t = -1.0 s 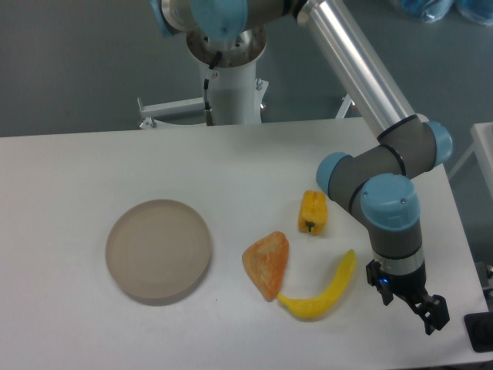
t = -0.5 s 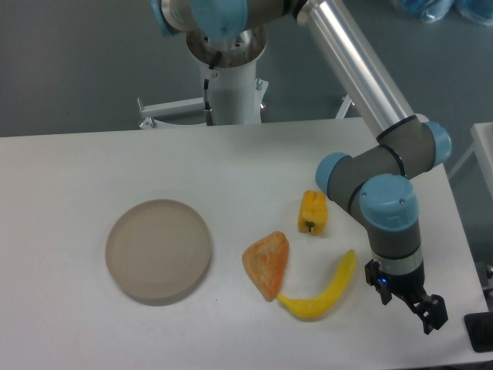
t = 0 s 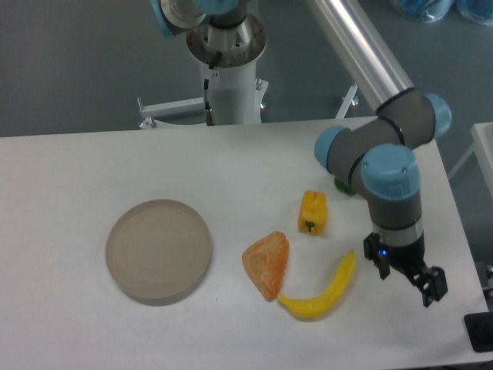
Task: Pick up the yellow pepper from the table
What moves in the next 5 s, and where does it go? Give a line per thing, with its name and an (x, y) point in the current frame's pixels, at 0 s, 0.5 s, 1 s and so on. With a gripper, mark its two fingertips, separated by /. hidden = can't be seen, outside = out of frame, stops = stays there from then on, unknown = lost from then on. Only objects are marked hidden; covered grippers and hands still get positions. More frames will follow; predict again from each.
yellow bell pepper: (313, 212) (313, 212) (313, 212) (313, 212) (313, 212) (313, 212) (313, 212) (313, 212) (311, 213) (317, 215) (338, 223)
gripper: (427, 303)/(387, 278) (430, 239)/(388, 219) (429, 214)/(382, 203) (410, 207)/(364, 199) (365, 202)/(323, 192) (347, 199)/(308, 190) (335, 205)/(297, 194) (330, 209)/(292, 198) (322, 212)/(301, 206) (322, 213)/(308, 209) (351, 223)/(334, 219)

